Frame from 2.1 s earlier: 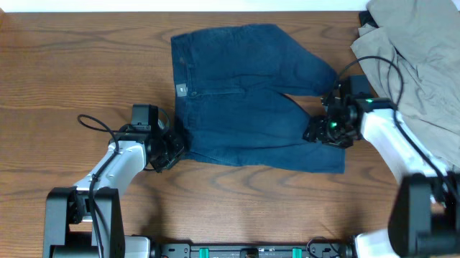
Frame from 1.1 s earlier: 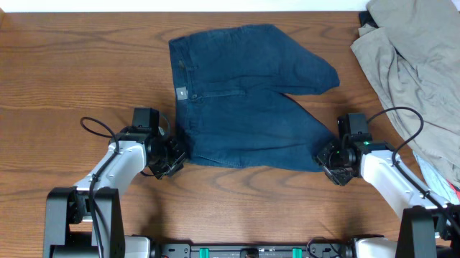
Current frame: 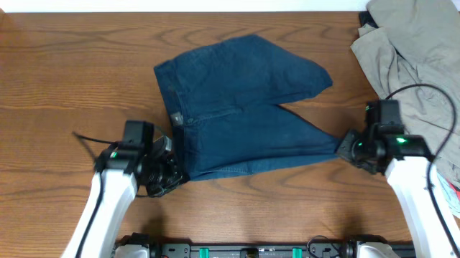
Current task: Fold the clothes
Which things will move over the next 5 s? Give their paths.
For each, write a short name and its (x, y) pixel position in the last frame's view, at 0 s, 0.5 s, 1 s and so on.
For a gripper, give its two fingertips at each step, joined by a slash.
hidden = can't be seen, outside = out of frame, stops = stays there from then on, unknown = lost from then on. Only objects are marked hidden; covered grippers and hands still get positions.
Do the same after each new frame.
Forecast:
dark blue shorts: (236, 109) (245, 109) (242, 112) (232, 116) (223, 120) (220, 121) (220, 121) (220, 121) (221, 120) (224, 118) (227, 115)
robot's left gripper: (187, 180)/(188, 179) (178, 158)/(179, 158) (146, 126)/(147, 125) (141, 113)/(142, 113) (150, 120)/(151, 120) (152, 128)/(153, 128) (152, 128)/(153, 128) (152, 128)/(153, 128) (152, 129)/(153, 128) (152, 129)/(153, 128) (152, 114)/(152, 113)
robot's right gripper: (346, 152)/(346, 152) (363, 112)/(363, 112) (353, 52)/(353, 52) (305, 57)/(310, 56) (274, 84)/(291, 82) (269, 91)/(282, 90) (274, 90)/(274, 90) (280, 70)/(295, 70) (276, 92)/(279, 93) (286, 79)/(286, 79) (281, 59)/(281, 59)

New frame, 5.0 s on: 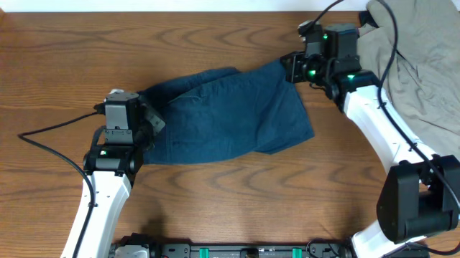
dark blue shorts: (226, 116) (230, 93) (224, 95) (215, 103) (215, 106) (216, 107) (244, 113) (249, 112) (251, 115) (228, 128) (215, 134)
robot's left gripper: (152, 115)/(152, 114) (135, 113)/(136, 113) (129, 111)/(130, 110) (118, 136)/(133, 112) (129, 143)/(146, 119) (134, 151)/(154, 128) (145, 136)/(170, 117) (160, 136)/(181, 120) (184, 135)/(184, 134) (172, 120)/(173, 120) (168, 113)/(168, 113)
robot's right gripper: (282, 59)/(282, 59) (292, 17)/(292, 17) (281, 21)/(281, 21) (249, 51)/(277, 44) (265, 75)/(273, 73) (301, 123)/(306, 122) (333, 137)/(337, 136) (327, 100)/(344, 100) (287, 95)/(296, 94) (232, 149)/(232, 149) (203, 162)/(205, 161)

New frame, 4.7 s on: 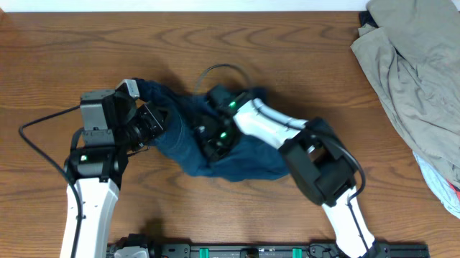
dark blue shorts: (213, 135) (216, 134) (218, 133) (229, 136) (239, 139) (241, 140) (241, 147) (245, 158) (241, 154) (236, 147) (142, 112)
robot's left gripper: (168, 111)/(169, 110) (168, 115)/(168, 115) (168, 115)/(169, 115) (208, 110)/(209, 110) (236, 117)/(247, 114) (212, 102)/(223, 98) (207, 112)/(219, 108) (202, 99)/(214, 95) (199, 131)/(223, 124) (215, 131)/(216, 131) (107, 93)/(108, 92)
robot's right gripper: (205, 162)/(205, 162) (218, 135)/(222, 132) (271, 118)/(277, 117) (263, 140)/(268, 138) (285, 145)/(287, 144) (308, 80)/(313, 80) (261, 148)/(264, 148) (262, 186)/(264, 186) (256, 178)/(258, 178) (272, 148)/(276, 147) (300, 129)/(306, 128)

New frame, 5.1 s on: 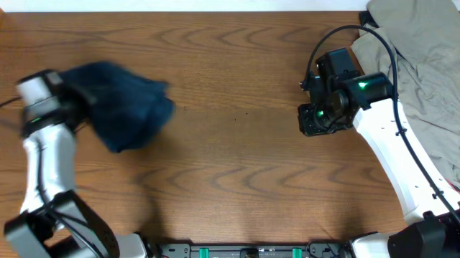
dark blue shorts: (119, 104) (93, 117) (83, 118) (77, 119) stops
robot's left gripper: (79, 102)/(84, 96) (65, 132)/(79, 102) (130, 115)/(157, 100) (131, 116)/(159, 107) (106, 109)/(137, 101) (118, 100)/(149, 92) (165, 129)/(197, 131) (147, 146)/(184, 144) (125, 146)/(168, 146) (124, 153)/(167, 153) (124, 153)/(167, 153)
robot's right gripper: (302, 128)/(307, 128) (302, 127)/(310, 126) (302, 127)/(311, 126) (304, 131)/(312, 130) (304, 132)/(312, 131) (302, 128)/(315, 127) (344, 122)/(370, 130) (364, 126)/(394, 136) (359, 145)/(401, 150) (355, 159)/(397, 165) (352, 153)/(395, 154)

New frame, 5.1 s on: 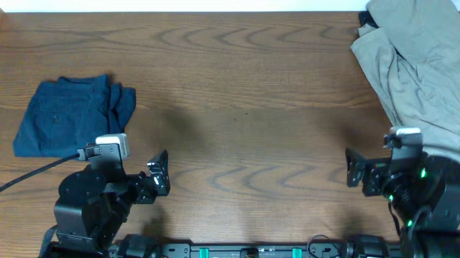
robot's left gripper: (124, 153)/(167, 153) (124, 153)/(167, 153) (124, 153)/(167, 153) (124, 153)/(167, 153) (124, 153)/(167, 153) (124, 153)/(167, 153) (124, 153)/(167, 153) (118, 167)/(159, 163) (126, 152)/(162, 148) (124, 146)/(162, 145) (124, 146)/(162, 145)
robot's right gripper: (347, 150)/(391, 146) (340, 149)/(384, 139) (330, 146)/(372, 135) (327, 149)/(367, 139) stops

